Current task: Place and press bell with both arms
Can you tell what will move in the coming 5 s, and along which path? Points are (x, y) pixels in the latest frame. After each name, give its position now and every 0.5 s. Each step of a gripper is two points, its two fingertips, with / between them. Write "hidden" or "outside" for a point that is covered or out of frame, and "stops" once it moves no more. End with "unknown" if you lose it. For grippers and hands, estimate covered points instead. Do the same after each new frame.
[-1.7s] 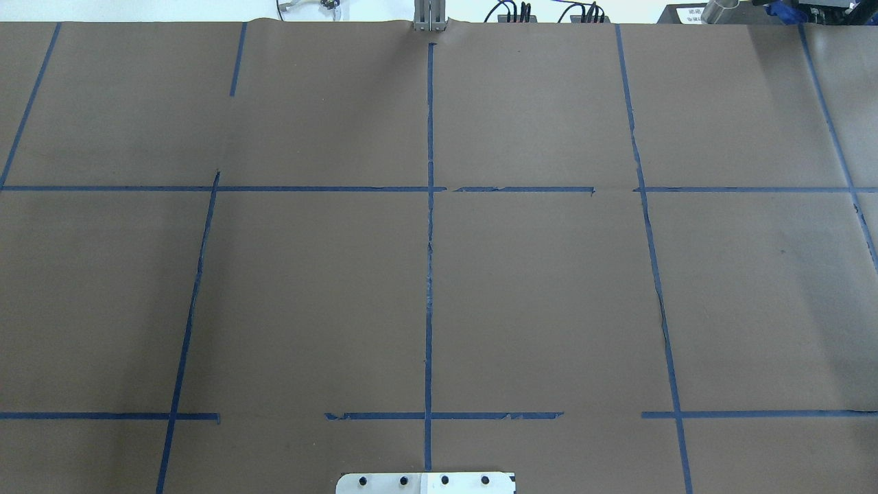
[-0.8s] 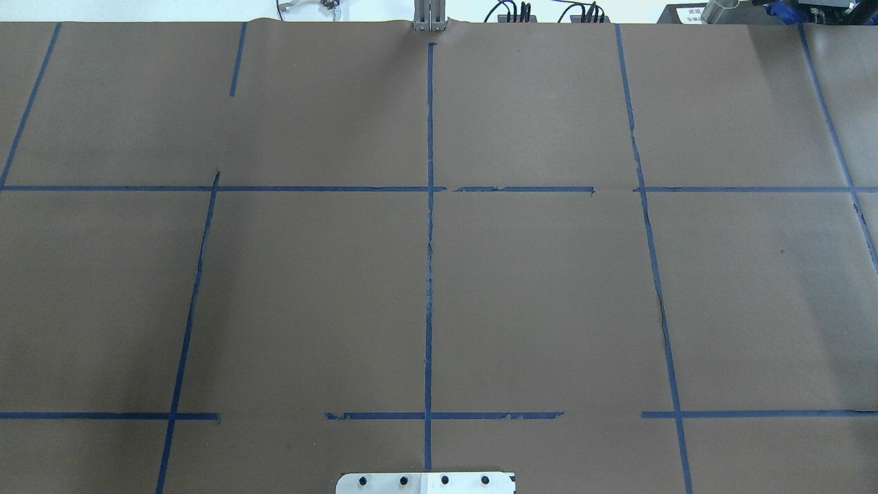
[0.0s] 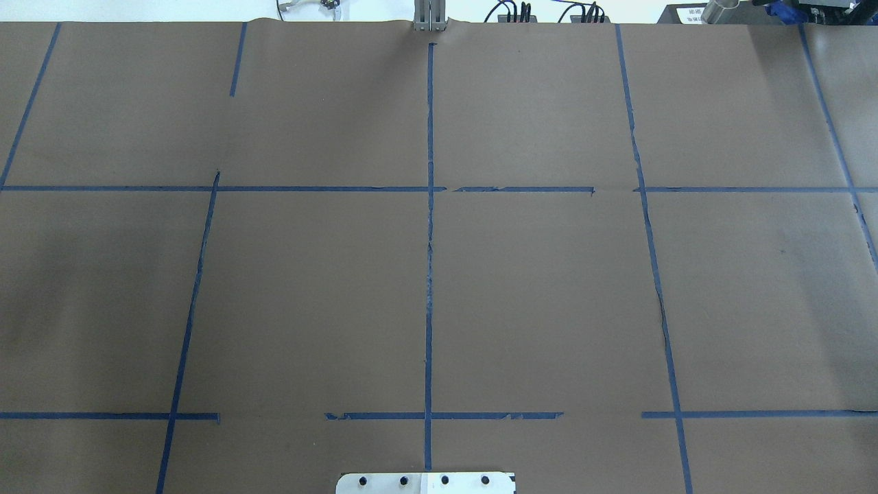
light blue call bell: hidden hidden hidden hidden hidden hidden hidden hidden (9, 339) (148, 266) (300, 220)
robot's left gripper: outside outside outside outside outside outside outside outside outside/(29, 332) (133, 265)/(171, 261) (292, 223)/(328, 214)

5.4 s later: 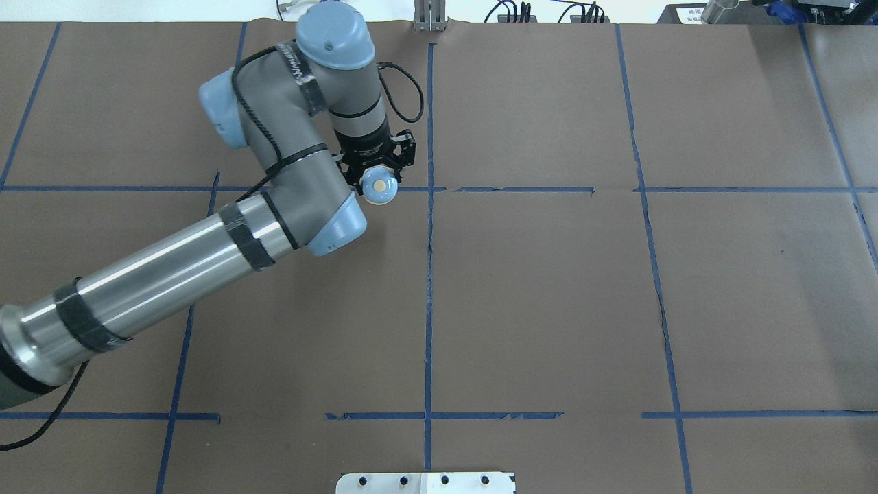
light blue call bell: (379, 185) (399, 180) (419, 176) stops
robot's left gripper: (363, 190)/(397, 179) (403, 175)/(434, 164) (408, 179)/(438, 167) (406, 178)/(442, 164) (398, 167)/(442, 150) (360, 131)/(408, 118) (224, 126)/(277, 126) (30, 125)/(82, 135) outside outside outside
robot's right gripper: outside outside outside outside outside outside outside outside (730, 155)/(775, 145) (552, 161)/(603, 153) (432, 156)/(459, 155)

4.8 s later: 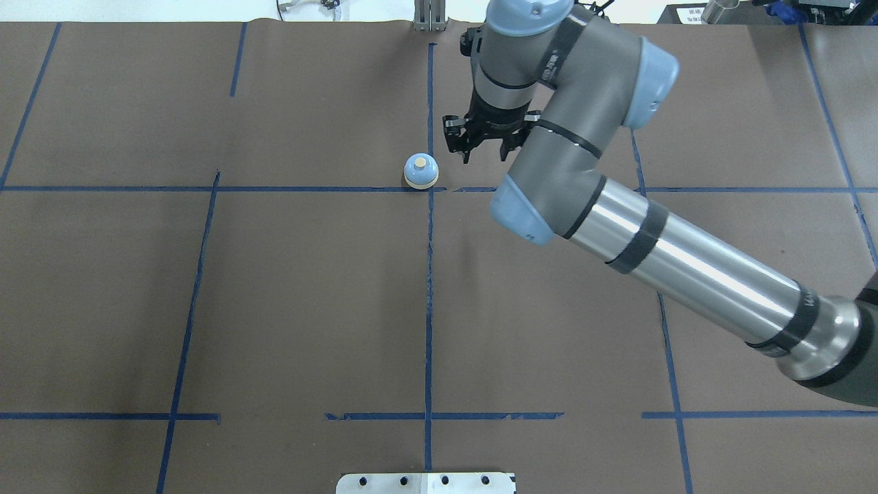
robot's right gripper: (463, 158)/(500, 155) (424, 158)/(425, 158) (422, 159)/(422, 159) (416, 158)/(416, 158) (420, 166)/(420, 166) (413, 162)/(413, 162) (404, 133)/(411, 134) (479, 101)/(526, 98) (669, 108)/(718, 93) (854, 168)/outside outside

